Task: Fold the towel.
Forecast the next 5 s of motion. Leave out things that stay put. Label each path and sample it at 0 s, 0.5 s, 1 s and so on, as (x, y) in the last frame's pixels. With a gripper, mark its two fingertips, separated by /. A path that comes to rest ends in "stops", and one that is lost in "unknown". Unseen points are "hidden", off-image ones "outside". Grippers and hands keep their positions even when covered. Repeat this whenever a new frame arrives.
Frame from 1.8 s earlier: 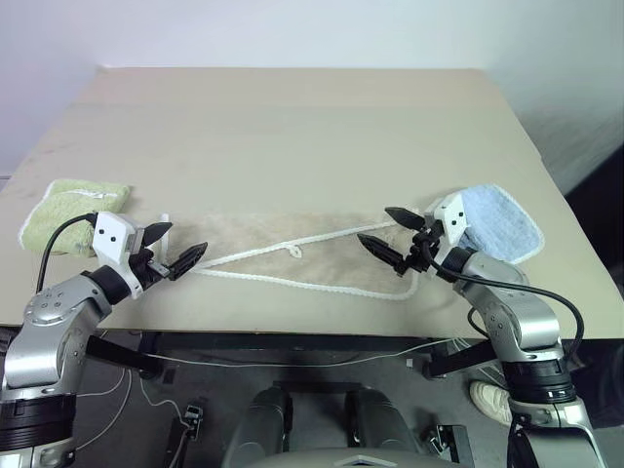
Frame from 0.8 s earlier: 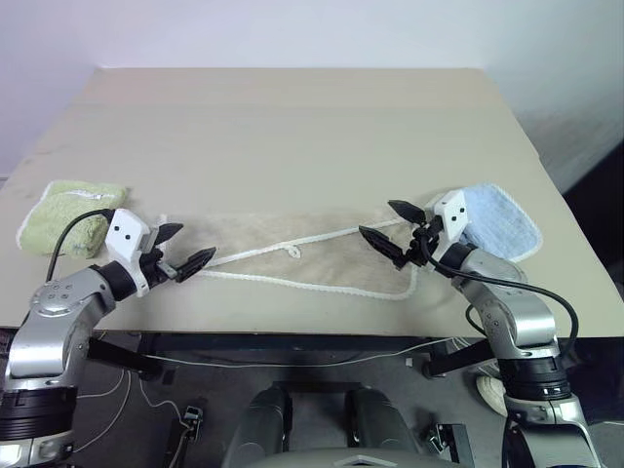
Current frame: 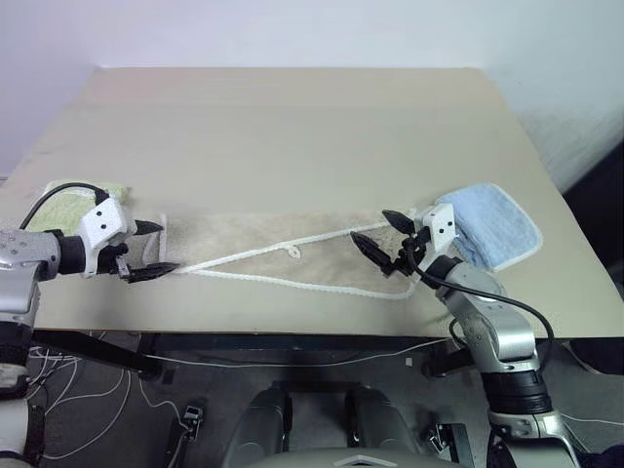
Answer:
beige towel with white trim: (291, 250) (291, 250) (291, 250) (290, 249) (290, 248) (290, 248) (291, 248) (291, 248) (291, 209) (291, 175) (289, 221)
left gripper: (164, 228)/(180, 265) (175, 243)/(182, 272) (179, 251)/(180, 269) (172, 252)/(176, 259) (172, 247)/(176, 254) (179, 241)/(183, 248) (182, 242)/(186, 248) (184, 244)/(188, 250) (166, 172)/(170, 176) (140, 142)/(144, 147) (129, 230)/(134, 235)
right gripper: (381, 211)/(350, 231) (381, 212)/(349, 232) (379, 216)/(347, 236) (376, 221)/(344, 240) (378, 213)/(349, 235) (400, 195)/(382, 228) (407, 183)/(395, 222) (402, 197)/(399, 214) (419, 153)/(421, 161) (447, 141)/(447, 148) (444, 236)/(440, 244)

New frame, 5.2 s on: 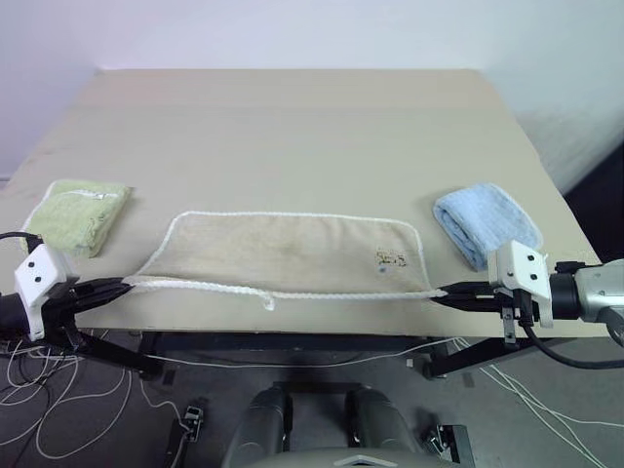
beige towel with white trim: (288, 256) (286, 247) (287, 243) (289, 241) (291, 240) (291, 240) (291, 240) (291, 240) (303, 240) (314, 241) (290, 237)
left gripper: (129, 280)/(134, 286) (141, 238)/(146, 243) (141, 215)/(153, 224) (128, 197)/(154, 213) (115, 179)/(154, 202) (175, 188)/(203, 221) (225, 209)/(247, 244) (228, 214)/(250, 249) (238, 213)/(261, 248) (244, 214)/(267, 248) (250, 213)/(275, 245)
right gripper: (436, 290)/(430, 298) (426, 237)/(421, 245) (423, 214)/(413, 228) (430, 198)/(412, 224) (437, 182)/(410, 220) (392, 265)/(398, 275) (397, 247)/(406, 273) (404, 244)/(409, 269) (426, 249)/(428, 257) (419, 229)/(421, 235) (328, 231)/(331, 236)

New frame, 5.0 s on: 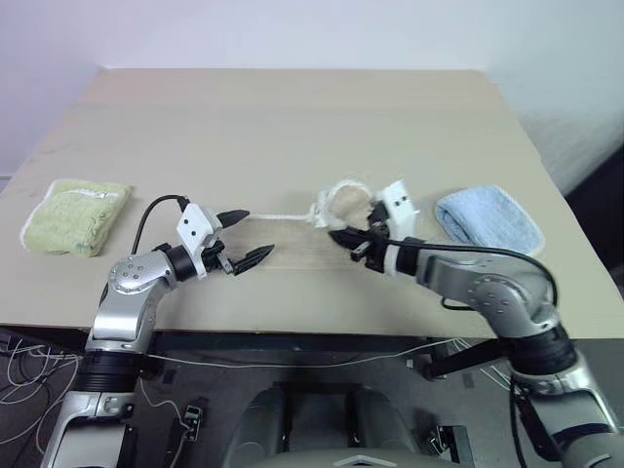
beige towel with white trim: (290, 237) (287, 239) (285, 240) (285, 240) (285, 240) (285, 240) (285, 240) (276, 239) (238, 232) (275, 232) (282, 235)
left gripper: (250, 213)/(275, 245) (251, 214)/(276, 247) (225, 214)/(257, 236) (209, 240)/(211, 249) (209, 252)/(209, 265) (208, 249)/(209, 260) (208, 246)/(209, 255) (199, 236)/(201, 241) (164, 202)/(166, 207) (303, 245)/(308, 248) (308, 254)/(313, 258)
right gripper: (328, 231)/(331, 236) (320, 254)/(319, 256) (341, 231)/(323, 249) (320, 224)/(319, 228) (320, 234)/(319, 238) (336, 211)/(334, 215) (352, 189)/(350, 193) (357, 184)/(356, 188) (366, 183)/(365, 187) (374, 187)/(372, 191) (379, 189)/(377, 193)

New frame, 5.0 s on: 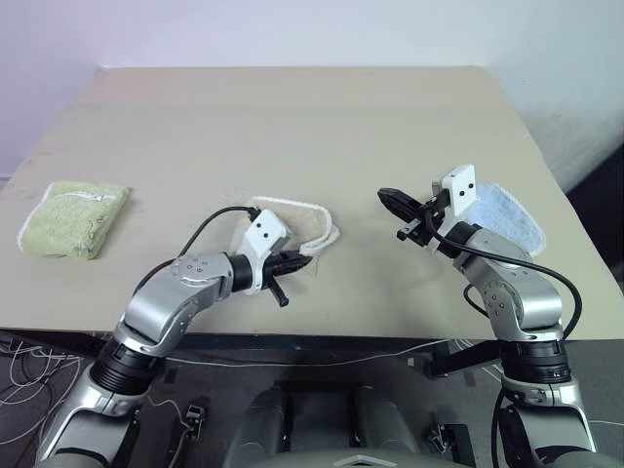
beige towel with white trim: (282, 235) (280, 237) (279, 238) (278, 243) (276, 242) (272, 243) (264, 244) (258, 246) (291, 239) (383, 220) (474, 202)
left gripper: (308, 254)/(313, 258) (277, 227)/(299, 245) (255, 208)/(262, 215) (258, 232)/(263, 237) (199, 215)/(205, 219) (199, 223)/(205, 228) (201, 224)/(207, 228) (204, 224)/(210, 228) (212, 224)/(217, 228) (228, 224)/(233, 228) (244, 223)/(248, 227)
right gripper: (379, 189)/(377, 193) (365, 190)/(363, 194) (314, 199)/(311, 203) (302, 245)/(300, 249) (327, 238)/(330, 244) (312, 240)/(318, 247) (293, 242)/(298, 248) (276, 247)/(279, 251) (303, 243)/(306, 247) (390, 228)/(393, 233) (477, 212)/(480, 218)

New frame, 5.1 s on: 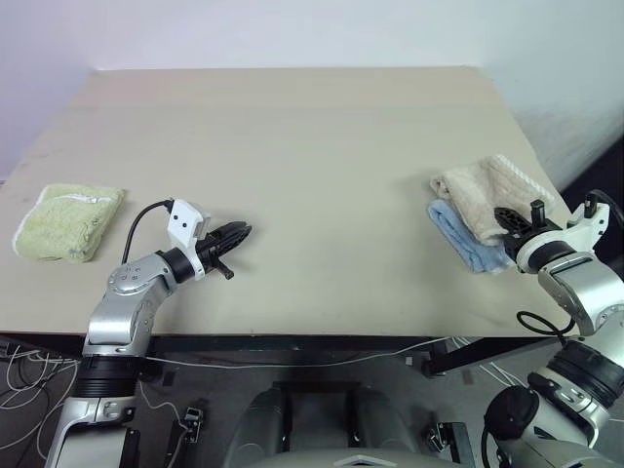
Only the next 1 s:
right gripper: (494, 209)/(497, 215) (534, 192)/(537, 204) (579, 174)/(581, 188)

